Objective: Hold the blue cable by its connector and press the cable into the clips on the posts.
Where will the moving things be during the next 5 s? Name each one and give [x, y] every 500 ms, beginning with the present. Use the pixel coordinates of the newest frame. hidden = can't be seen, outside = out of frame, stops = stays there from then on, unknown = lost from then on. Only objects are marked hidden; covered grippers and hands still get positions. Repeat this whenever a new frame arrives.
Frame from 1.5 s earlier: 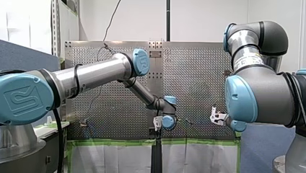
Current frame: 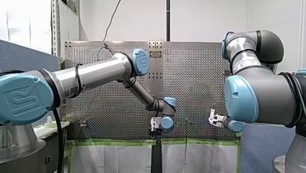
robot's left gripper: [170, 122] [181, 128] [187, 127] [189, 125] [189, 124] [188, 123] [192, 109] [188, 98] [182, 85] [174, 74] [162, 67]
robot's right gripper: [218, 119] [216, 119] [215, 119] [214, 119] [214, 119] [214, 119] [214, 119] [213, 120] [212, 120] stops

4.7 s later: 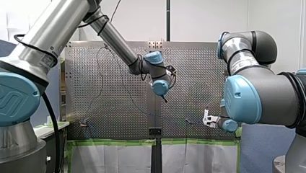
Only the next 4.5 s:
robot's left gripper: [172, 69] [156, 68] [149, 76] [145, 88] [140, 100] stops
robot's right gripper: [211, 120] [210, 120] [209, 118] [207, 108] [206, 97] stops

